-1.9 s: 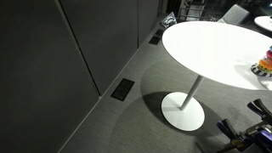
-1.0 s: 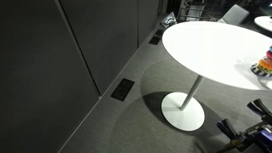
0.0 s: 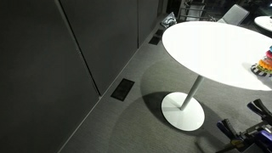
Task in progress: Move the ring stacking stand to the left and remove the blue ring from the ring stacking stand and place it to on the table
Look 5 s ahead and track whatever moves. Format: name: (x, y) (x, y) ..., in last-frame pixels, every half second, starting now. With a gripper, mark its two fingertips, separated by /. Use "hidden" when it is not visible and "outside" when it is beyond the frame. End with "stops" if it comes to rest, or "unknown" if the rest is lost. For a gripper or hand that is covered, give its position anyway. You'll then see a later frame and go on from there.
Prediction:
ring stacking stand: (268, 61) (268, 60) (268, 60) (267, 60) (261, 56) (252, 52) (239, 50) (229, 49) (220, 50) (216, 50) (217, 50)
blue ring: (270, 49) (270, 49) (270, 49) (270, 48) (267, 46) (260, 43) (247, 41) (235, 40) (226, 42) (222, 42) (223, 41)
gripper: outside outside outside outside outside (269, 37)/(260, 37) (254, 36)/(246, 36) (242, 33)/(234, 33) (232, 36)/(225, 36) (227, 36)/(220, 36) (235, 33)/(220, 34)

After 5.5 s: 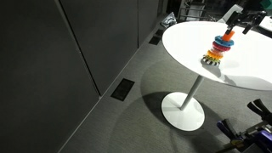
gripper: (243, 34)/(227, 35) (245, 36)/(230, 34) (243, 35)/(230, 32) (245, 32)/(232, 28) (246, 36)/(234, 31) (247, 39)/(235, 35) (247, 40)/(235, 34) (242, 41)/(231, 35) (237, 46)/(227, 40) (234, 47)/(226, 40) (232, 48)/(225, 41)

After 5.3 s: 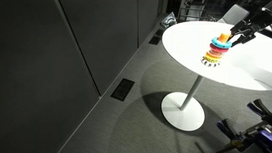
gripper: (229, 47)/(224, 42) (227, 46)/(224, 42) (226, 45)/(223, 42) (225, 44)/(223, 41) (225, 41)/(222, 39) (229, 36)/(226, 34) (232, 31)/(229, 29) (238, 31)/(234, 28) (246, 32)/(238, 25) (247, 37)/(239, 30) (243, 42)/(236, 35)

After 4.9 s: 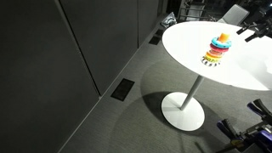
blue ring: (221, 43) (221, 43) (221, 43) (221, 43) (221, 43) (221, 42) (222, 41) (222, 39) (224, 33) (227, 28) (232, 25)
gripper: (244, 42)/(237, 35) (241, 43)/(234, 36) (238, 43)/(231, 36) (234, 45)/(227, 38) (229, 46)/(225, 41) (227, 43)/(225, 41) (227, 43)/(225, 40) (228, 40)/(225, 38) (230, 34)/(227, 31) (232, 28)/(230, 26) (237, 26)/(235, 23)

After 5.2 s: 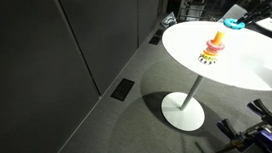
blue ring: (234, 24) (237, 34) (240, 44) (240, 54) (238, 61) stops
gripper: (240, 26)/(237, 23) (246, 28)/(243, 25) (247, 42)/(243, 41) (247, 53)/(243, 52) (249, 57)/(243, 57) (255, 55)/(242, 55) (259, 48)/(244, 50) (262, 41)/(246, 43) (261, 29)/(245, 30) (265, 14)/(249, 15) (267, 13)/(251, 14)

